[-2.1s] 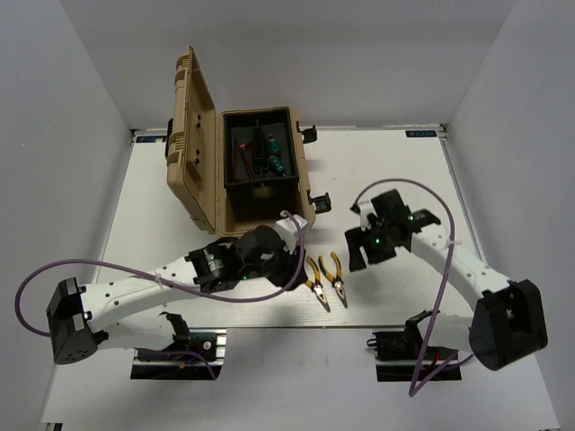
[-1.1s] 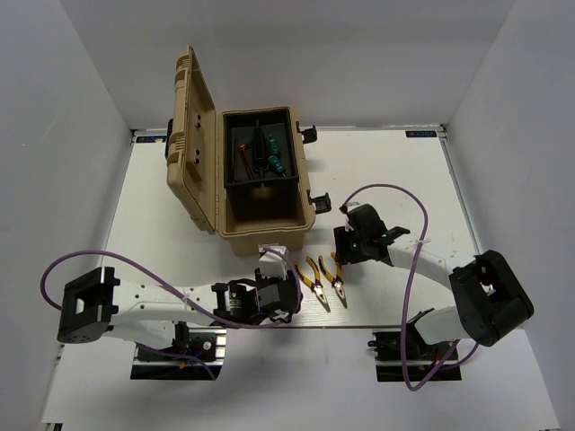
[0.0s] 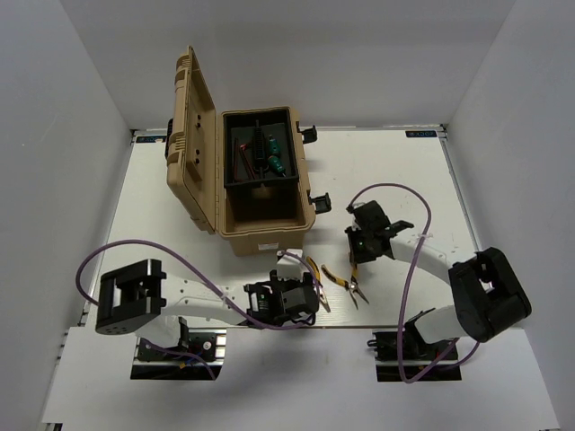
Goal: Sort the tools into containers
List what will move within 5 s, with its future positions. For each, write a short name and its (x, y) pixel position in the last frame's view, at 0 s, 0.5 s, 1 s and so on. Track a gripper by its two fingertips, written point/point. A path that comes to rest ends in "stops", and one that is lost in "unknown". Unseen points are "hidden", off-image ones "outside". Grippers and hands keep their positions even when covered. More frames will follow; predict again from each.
yellow-handled pliers: (348, 280) (354, 247) (315, 193) (285, 189) (264, 205) (264, 208) (267, 204) (268, 204) (268, 204) (268, 204) hidden
yellow-handled pliers: (314, 283) (314, 283) (314, 283) (314, 283) (314, 283) (314, 283) (312, 289) (322, 293) (334, 280) (315, 223) (287, 180)
robot's left gripper: (292, 292)/(313, 294) (293, 293)/(314, 294) (287, 292)/(307, 293) (286, 287)/(307, 287) (292, 283)/(313, 282) (290, 274)/(307, 271) (308, 275)/(313, 274) (311, 287)/(317, 288) (330, 277)/(335, 279) (291, 207)/(297, 207) (265, 169)/(271, 169)
robot's right gripper: (351, 260)/(354, 259) (359, 228)/(362, 227) (325, 164)/(327, 163) (283, 159)/(285, 158) (268, 181)/(277, 177) (341, 188)/(344, 187) (365, 218)/(367, 217) (372, 215)/(374, 214) (378, 215)/(380, 215) (379, 221)/(381, 221) (379, 225)/(382, 225)

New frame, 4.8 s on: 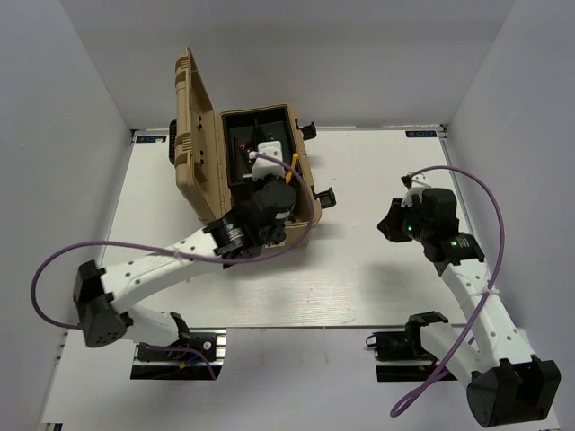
yellow-handled pliers: (287, 180) hidden (279, 217) (279, 217) (279, 217) (279, 217) hidden hidden hidden hidden hidden
tan toolbox with hinged lid: (247, 164) (247, 164) (247, 164) (247, 164) (248, 164) (264, 163) (269, 175) (270, 175) (258, 174) (247, 172) (249, 167)
robot's left gripper: (267, 172)/(273, 171) (256, 167)/(279, 165) (261, 137)/(261, 137) (127, 118)/(146, 108) (136, 151)/(152, 145) (220, 145)/(235, 148) (227, 151)/(254, 164) (200, 193)/(229, 206) (195, 202)/(224, 213) (175, 208)/(203, 205) (175, 215)/(197, 203)
robot's right gripper: (378, 224)/(381, 224) (374, 227)/(383, 226) (370, 231)/(370, 231) (369, 229)/(369, 229) (370, 227)/(370, 227) (371, 226)/(371, 226) (368, 228)/(378, 226) (338, 221)/(338, 221) (300, 244)/(300, 244) (338, 224)/(338, 224) (355, 220)/(355, 220)

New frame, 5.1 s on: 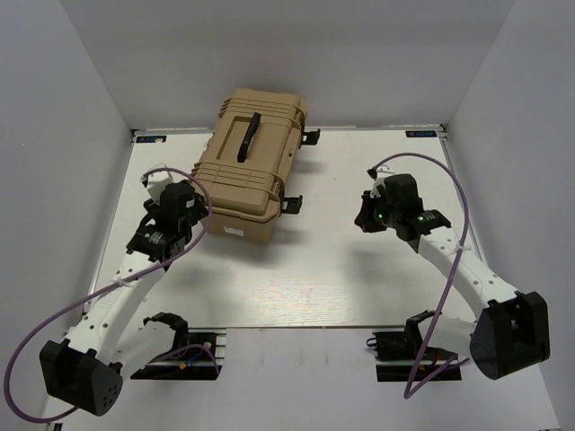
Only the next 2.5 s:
robot's left gripper: (176, 214)/(197, 202) (184, 184)/(184, 184) (173, 182)/(173, 182) (178, 186)/(178, 186) (196, 184)/(196, 184) (206, 191)/(206, 191)

